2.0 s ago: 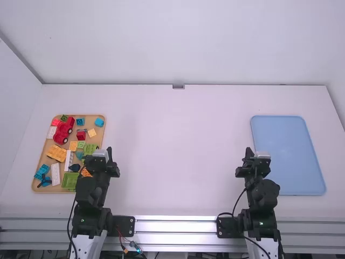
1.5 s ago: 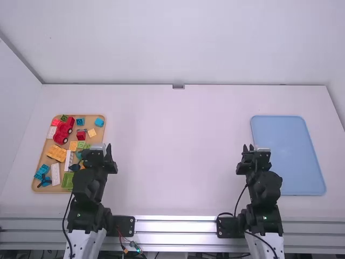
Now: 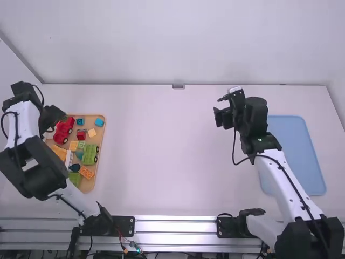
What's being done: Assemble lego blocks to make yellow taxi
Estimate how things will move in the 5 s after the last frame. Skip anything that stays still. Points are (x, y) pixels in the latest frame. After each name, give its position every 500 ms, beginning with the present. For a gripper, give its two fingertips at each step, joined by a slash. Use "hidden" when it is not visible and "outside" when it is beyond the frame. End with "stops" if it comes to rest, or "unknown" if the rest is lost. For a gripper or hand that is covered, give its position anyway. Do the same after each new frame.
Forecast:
yellow wheeled car base: (57, 153) (57, 153) (57, 153) (57, 153) (58, 151) (67, 140) (75, 129) (110, 132) (161, 146) (178, 154) (178, 154)
robot's left gripper: (43, 138)/(59, 122) (47, 155)/(61, 137) (54, 160)/(66, 144) (56, 161)/(68, 145) (58, 162)/(69, 148) (59, 158)/(65, 149) (59, 141)/(68, 132) (134, 117)/(144, 123) (175, 146)/(176, 157) (173, 149)/(173, 161) (172, 140)/(174, 160)
robot's right gripper: (214, 108)/(236, 99) (210, 108)/(232, 98) (210, 108)/(232, 98) (210, 108)/(232, 98) (210, 108)/(232, 98) (210, 108)/(232, 98) (210, 108)/(232, 98) (210, 110)/(232, 100) (222, 111)/(246, 106) (218, 113)/(242, 106) (218, 111)/(242, 104)

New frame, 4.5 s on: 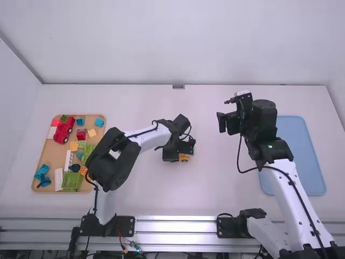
robot's left gripper: (173, 149)/(173, 161) (172, 140)/(174, 160) (124, 105)/(143, 113) (78, 129)/(96, 119) (83, 135)/(96, 127) (86, 138)/(96, 132) (89, 139)/(95, 135) (84, 133)/(89, 130) (112, 124)/(117, 121) (147, 147)/(149, 142) (152, 153)/(153, 148)
robot's right gripper: (218, 113)/(242, 106) (218, 111)/(242, 104) (217, 111)/(241, 103) (213, 110)/(237, 102) (213, 110)/(237, 102) (213, 110)/(237, 102) (213, 110)/(237, 102) (213, 110)/(237, 102) (213, 111)/(237, 103) (213, 112)/(237, 104) (210, 112)/(233, 105)

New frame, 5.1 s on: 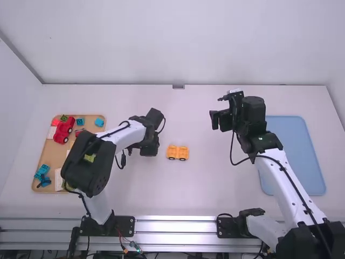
robot's left gripper: (153, 153)/(153, 148) (153, 157)/(153, 148) (149, 161)/(153, 142) (138, 115)/(161, 111) (145, 114)/(157, 130) (150, 130)/(150, 149) (152, 143)/(152, 158) (152, 149)/(153, 156) (152, 150)/(152, 157) (151, 146)/(151, 157) (150, 148)/(151, 152)
robot's right gripper: (210, 112)/(233, 105) (210, 112)/(233, 106) (210, 112)/(233, 106) (210, 112)/(233, 106) (210, 112)/(233, 106) (210, 112)/(233, 106) (206, 115)/(227, 106) (205, 116)/(226, 107) (206, 115)/(228, 107) (201, 121)/(220, 106) (199, 122)/(217, 106)

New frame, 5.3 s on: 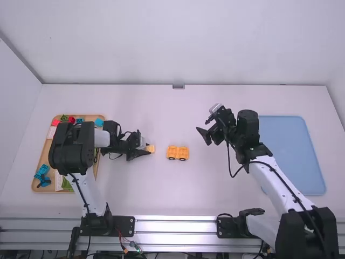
smooth yellow block: (150, 148) (162, 148) (170, 148) (172, 148) (174, 149) (174, 151) stops
robot's left gripper: (151, 147)/(151, 152) (163, 146)/(162, 151) (172, 145)/(171, 151) (173, 145)/(172, 151) (175, 147)/(175, 153) (174, 150)/(174, 155) stops
robot's right gripper: (197, 128)/(213, 112) (187, 156)/(193, 135) (180, 162)/(183, 142) (179, 161)/(181, 143) (180, 160)/(181, 145) (180, 160)/(180, 148) stops

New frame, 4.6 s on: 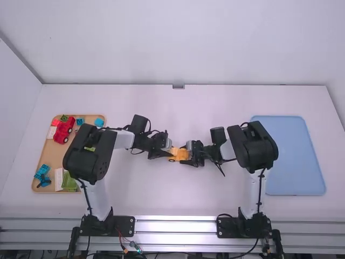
robot's left gripper: (174, 149)/(173, 155) (173, 149)/(173, 156) (174, 147)/(173, 157) (175, 149)/(175, 149) (177, 151)/(177, 151) (175, 152)/(175, 152) (175, 152)/(175, 152) (173, 146)/(173, 146) (157, 118)/(165, 136) (114, 120)/(132, 123) (63, 141)/(84, 131)
robot's right gripper: (181, 161)/(180, 149) (181, 161)/(180, 149) (181, 161)/(180, 149) (181, 161)/(180, 149) (181, 161)/(180, 149) (181, 161)/(180, 149) (181, 161)/(181, 149) (181, 161)/(181, 149) (181, 165)/(181, 146) (191, 160)/(195, 141) (193, 157)/(197, 136)

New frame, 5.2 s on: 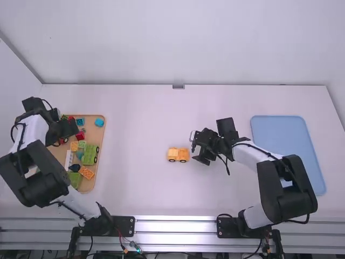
studded yellow block: (74, 146) (74, 146) (74, 146) (74, 147) (74, 147) (76, 148) (76, 149) (77, 148) hidden (155, 124) (165, 121)
green wheeled car base: (91, 154) (91, 154) (91, 154) (91, 154) (90, 156) (89, 160) (89, 162) (89, 162) (89, 162) hidden hidden
robot's left gripper: (56, 140)/(77, 131) (65, 141)/(77, 138) (68, 142)/(78, 140) (70, 142)/(78, 141) (71, 146)/(79, 144) (73, 148)/(79, 147) (73, 149)/(79, 147) (76, 146)/(81, 144) (106, 123)/(112, 125) (157, 121)/(159, 127) (170, 121)/(170, 127)
robot's right gripper: (193, 157)/(197, 136) (194, 156)/(198, 136) (194, 156)/(198, 136) (194, 156)/(198, 136) (194, 156)/(198, 136) (194, 156)/(198, 136) (194, 156)/(198, 136) (188, 145)/(195, 125) (178, 133)/(187, 115) (174, 134)/(172, 116) (170, 129)/(167, 114)

